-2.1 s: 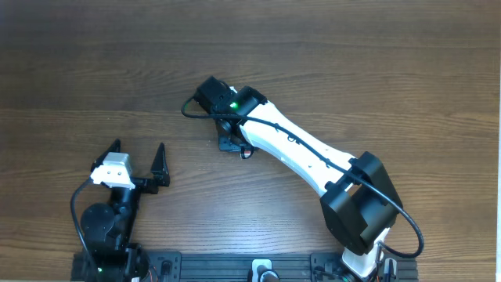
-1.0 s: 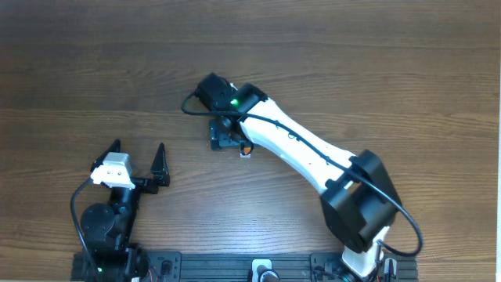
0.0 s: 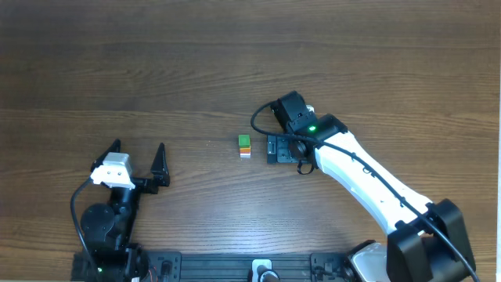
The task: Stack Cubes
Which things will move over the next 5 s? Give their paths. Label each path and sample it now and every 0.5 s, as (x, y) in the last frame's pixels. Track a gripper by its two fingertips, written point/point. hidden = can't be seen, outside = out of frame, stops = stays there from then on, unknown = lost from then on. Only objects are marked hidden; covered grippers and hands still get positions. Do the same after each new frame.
robot's right gripper: (275, 151)/(312, 151) (274, 155)/(308, 154) (279, 153)/(306, 153) (280, 154)/(300, 154) (283, 154)/(295, 154) (287, 154)/(292, 154) (277, 136)/(283, 136) (245, 141)/(251, 140) (241, 141)/(247, 140) stops

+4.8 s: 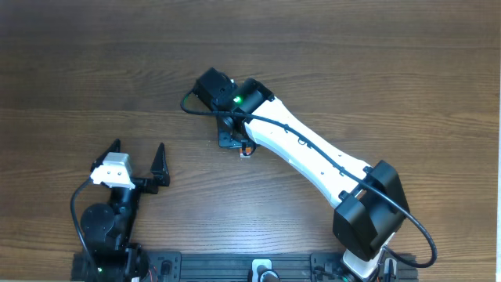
robot's right gripper: (241, 138)/(247, 137) (241, 138)/(247, 137) (240, 138)/(246, 138) (239, 139)/(247, 138) (233, 140)/(254, 139) (230, 131)/(268, 128) (300, 86)/(338, 90) (341, 110)/(381, 119) (344, 135)/(386, 139) (336, 148)/(377, 147) (335, 148)/(377, 146)

